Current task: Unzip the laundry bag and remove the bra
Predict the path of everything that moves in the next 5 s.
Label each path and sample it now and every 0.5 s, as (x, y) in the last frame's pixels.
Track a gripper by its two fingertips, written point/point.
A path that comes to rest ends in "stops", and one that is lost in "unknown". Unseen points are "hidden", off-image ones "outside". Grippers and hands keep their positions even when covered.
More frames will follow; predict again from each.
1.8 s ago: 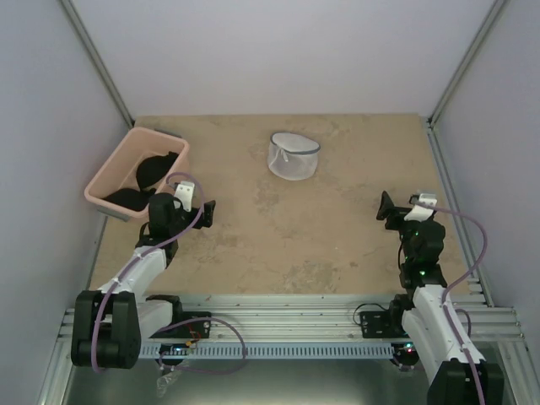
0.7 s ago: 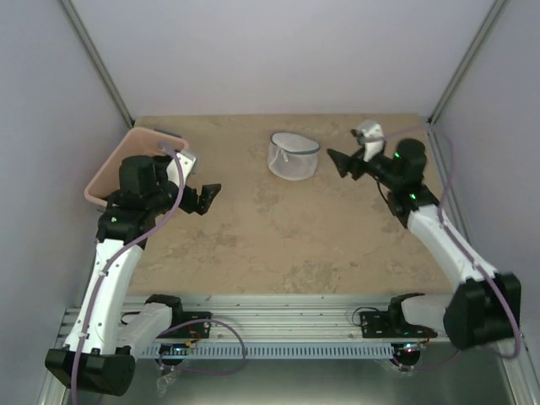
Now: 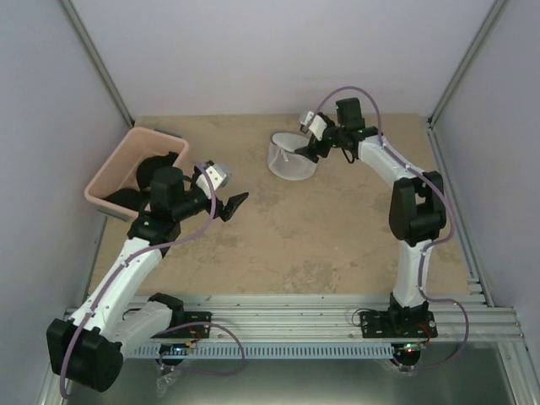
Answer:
white mesh laundry bag: (294, 156) (291, 162) (274, 247) (275, 248) (264, 224) (255, 208) (258, 211) (261, 212) stops
robot's left gripper: (225, 169)/(247, 195) (221, 169)/(245, 194) (244, 211)/(251, 234) (244, 237)/(246, 247) (235, 214)/(235, 214) (229, 201)/(229, 201) (234, 202)/(234, 203) (235, 203)/(235, 203) stops
robot's right gripper: (296, 152)/(306, 126) (288, 162)/(289, 160) (273, 228)/(273, 227) (267, 228)/(267, 227) (270, 211)/(272, 191) (254, 215)/(256, 209) (240, 209)/(242, 206) (247, 202)/(250, 199) (251, 204)/(255, 201) (251, 205)/(256, 200) (247, 202)/(251, 199)

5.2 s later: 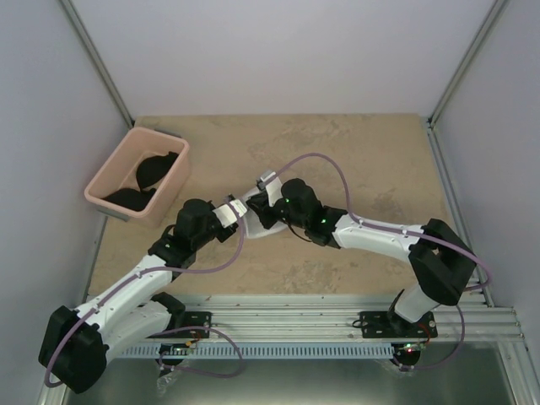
white mesh laundry bag: (262, 213) (264, 214) (268, 218) (271, 236) (258, 244) (261, 249) (269, 231) (248, 241) (256, 237) (256, 229) (256, 240)
robot's left gripper: (238, 206)/(238, 207) (239, 206)/(239, 207) (238, 212)/(239, 212) (238, 218)/(247, 244) (251, 222)/(258, 240) (251, 226)/(251, 227) (254, 215)/(254, 216) (239, 208)/(239, 208) (232, 212)/(235, 235) (238, 206)/(246, 230) (245, 217)/(245, 217)
robot's right gripper: (248, 201)/(250, 199) (253, 201)/(254, 200) (271, 204)/(272, 204) (278, 221)/(278, 221) (260, 230)/(260, 230) (266, 223)/(266, 223) (292, 205)/(293, 205) (279, 219)/(279, 219) (270, 214)/(270, 214) (256, 212)/(256, 212) (255, 211)/(255, 211)

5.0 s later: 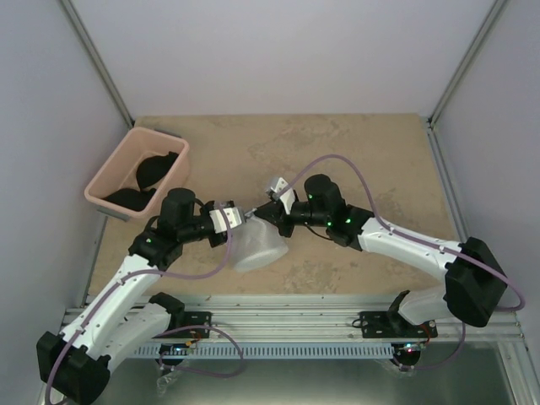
white mesh laundry bag: (256, 241) (261, 233) (260, 228) (257, 222) (256, 230) (260, 233) (264, 236) (260, 233) (262, 234) (267, 240) (270, 238)
robot's left gripper: (245, 216)/(245, 217) (246, 219)/(246, 219) (240, 219)/(241, 233) (236, 208)/(246, 239) (245, 215)/(248, 222) (244, 218)/(244, 219) (244, 220)/(245, 223) (242, 208)/(253, 239) (247, 216)/(250, 222) (245, 221)/(245, 221) (244, 223)/(244, 223)
robot's right gripper: (256, 211)/(256, 211) (280, 206)/(280, 205) (279, 208)/(279, 208) (266, 213)/(266, 213) (256, 219)/(256, 219) (275, 212)/(275, 212) (284, 208)/(284, 208) (262, 215)/(262, 215) (254, 218)/(254, 218) (268, 214)/(268, 214) (286, 211)/(286, 211)

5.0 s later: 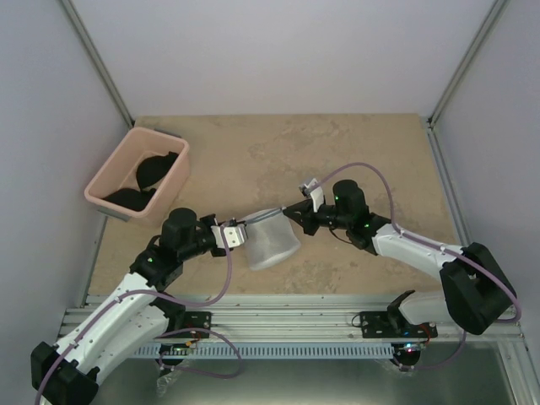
white mesh laundry bag: (270, 238) (266, 237) (262, 236) (270, 238) (244, 187) (245, 210) (248, 222) (249, 226) (249, 227) (249, 226) (255, 224)
robot's left gripper: (244, 223)/(244, 223) (246, 208)/(256, 239) (248, 218)/(249, 223) (247, 221)/(247, 221) (234, 186)/(234, 186) (242, 214)/(242, 214) (242, 244)/(242, 244) (240, 249)/(240, 249) (240, 252)/(240, 252) (241, 250)/(236, 255) (237, 235)/(228, 256)
robot's right gripper: (285, 211)/(285, 211) (267, 215)/(267, 215) (263, 218)/(263, 218) (275, 217)/(275, 217) (254, 179)/(254, 179) (261, 216)/(267, 206) (266, 214)/(273, 197) (255, 218)/(265, 208) (249, 220)/(254, 212) (255, 226)/(254, 220) (263, 235)/(263, 235)

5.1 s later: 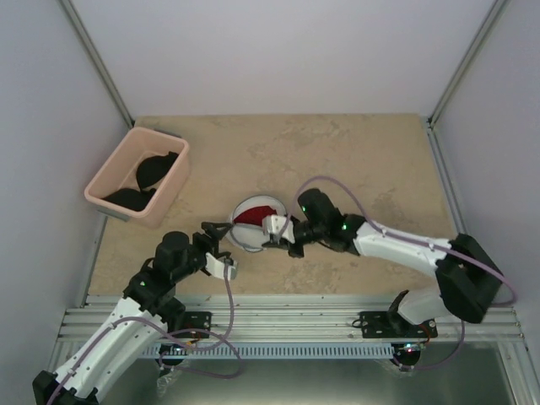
white mesh laundry bag: (257, 224) (261, 241) (263, 253) (263, 253) (263, 252) (262, 250) (255, 252) stops
red bra: (256, 218) (259, 222) (259, 223) (257, 222) (256, 220) (255, 219) (257, 221) (262, 192) (267, 159) (246, 168) (241, 170)
robot's left gripper: (231, 225)/(229, 252) (217, 211)/(233, 241) (207, 192)/(231, 201) (220, 228)/(240, 225) (235, 225)/(235, 225) (234, 223)/(234, 223) (231, 222)/(231, 222) (235, 223)/(235, 223) (216, 188)/(242, 202) (202, 173)/(229, 179) (200, 180)/(226, 186)
robot's right gripper: (263, 245)/(263, 244) (278, 292)/(266, 261) (254, 224)/(262, 201) (243, 226)/(253, 215) (246, 228)/(267, 208) (255, 218)/(255, 217) (264, 217)/(264, 216) (272, 186)/(273, 185) (284, 144)/(285, 143) (260, 152)/(261, 151) (255, 155)/(256, 154)

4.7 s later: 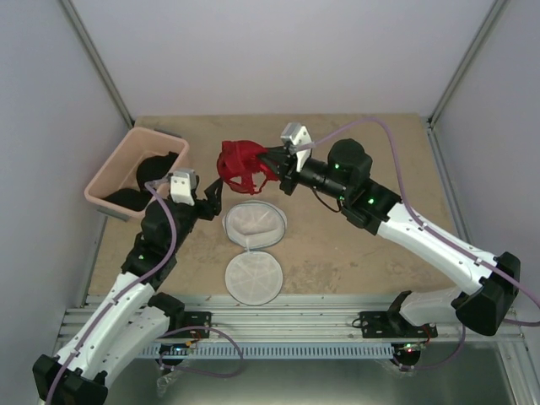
red bra: (246, 165) (237, 175) (235, 188) (212, 190) (210, 188) (202, 181) (171, 130) (158, 148) (166, 150) (177, 153) (192, 171)
pink plastic bin: (138, 175) (138, 175) (138, 175) (138, 175) (138, 175) (138, 175) (138, 175) (138, 175) (139, 176) (143, 179) (149, 181)
robot's left gripper: (198, 177)/(221, 180) (205, 180)/(220, 183) (195, 170)/(196, 171) (182, 156)/(182, 156) (180, 156)/(180, 156) (169, 155)/(169, 155) (111, 128)/(111, 128) (97, 149)/(98, 149) (128, 162)/(128, 162) (156, 184)/(156, 184) (166, 194)/(167, 194)
robot's right gripper: (257, 153)/(258, 152) (252, 158)/(253, 157) (259, 193)/(267, 175) (233, 202)/(244, 182) (207, 202)/(228, 183) (234, 189)/(234, 189) (188, 102)/(188, 102) (168, 137)/(168, 137) (171, 137)/(171, 137) (179, 149)/(179, 149) (200, 168)/(200, 168)

